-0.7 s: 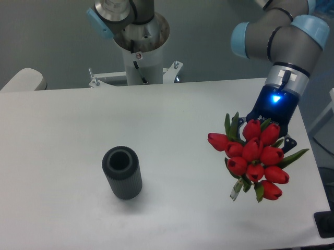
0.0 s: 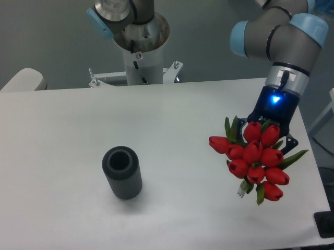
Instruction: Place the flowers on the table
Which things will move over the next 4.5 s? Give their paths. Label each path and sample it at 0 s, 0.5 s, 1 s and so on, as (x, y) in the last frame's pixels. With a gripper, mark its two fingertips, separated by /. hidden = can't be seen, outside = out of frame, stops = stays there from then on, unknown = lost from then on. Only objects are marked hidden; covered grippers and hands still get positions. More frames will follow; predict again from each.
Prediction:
red tulip bouquet: (256, 160) (255, 162) (248, 162) (223, 162) (215, 170) (209, 177) stops
gripper: (253, 175)/(239, 169) (266, 173)/(253, 168) (264, 156)/(252, 152) (235, 157)/(226, 151) (228, 163)/(220, 158) (229, 170)/(209, 156) (243, 181)/(220, 162) (248, 184)/(224, 160) (261, 171)/(238, 146) (263, 169)/(240, 144)

